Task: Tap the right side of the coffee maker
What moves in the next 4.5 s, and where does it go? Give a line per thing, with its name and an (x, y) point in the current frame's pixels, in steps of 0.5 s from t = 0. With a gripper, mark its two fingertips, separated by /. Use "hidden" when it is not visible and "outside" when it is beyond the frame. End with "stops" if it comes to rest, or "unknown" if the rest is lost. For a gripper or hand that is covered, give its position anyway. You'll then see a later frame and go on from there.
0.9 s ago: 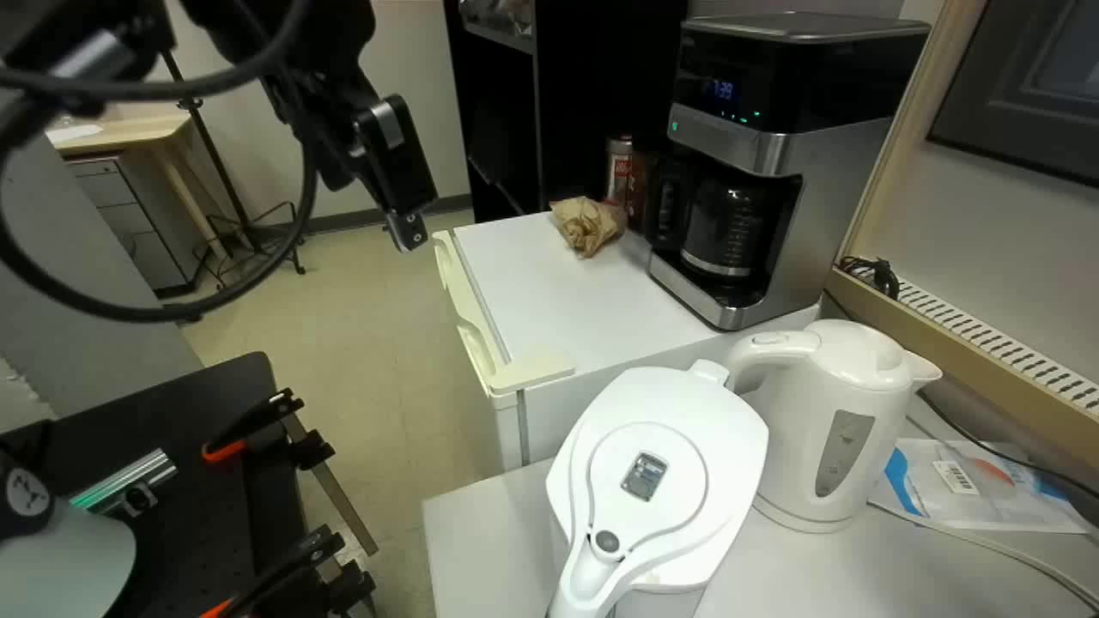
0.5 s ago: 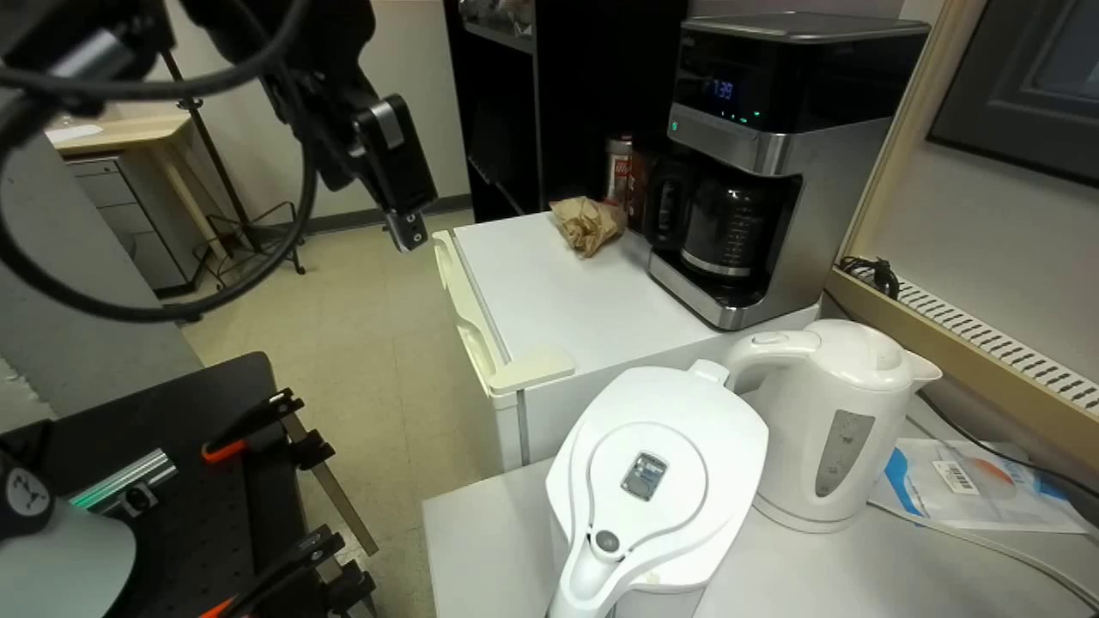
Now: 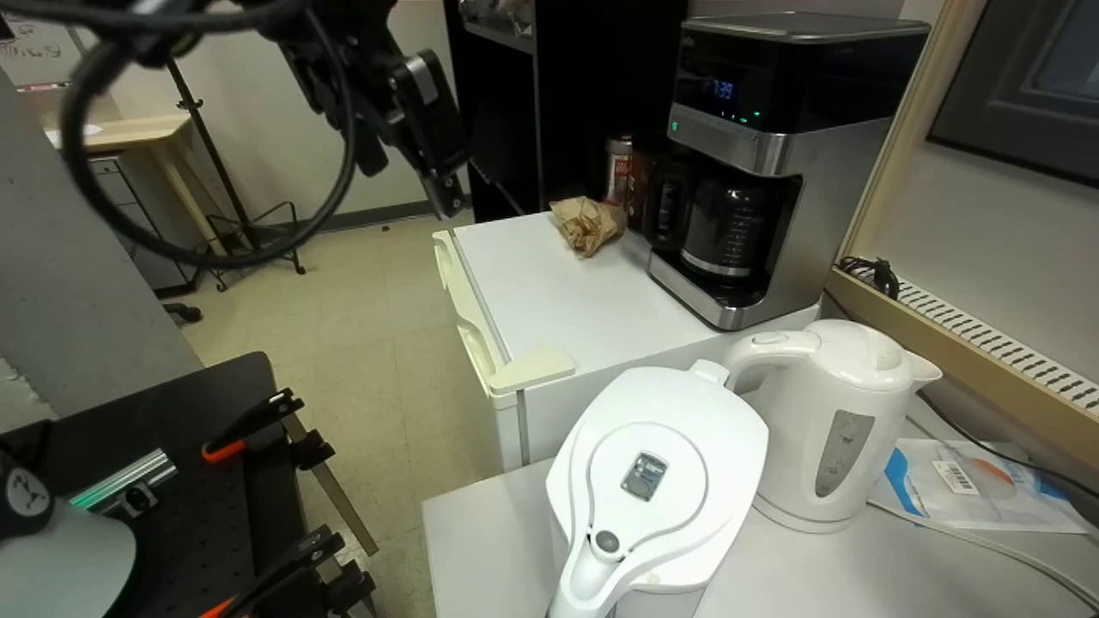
gripper: (451, 219)/(382, 179) (522, 174)/(465, 172) (567, 153)/(554, 158) (645, 120)/(642, 122) (695, 117)/(692, 119) (715, 132)/(713, 133) (729, 134)/(727, 135) (734, 139)/(732, 140) (735, 139)/(733, 140) (713, 136)/(712, 137)

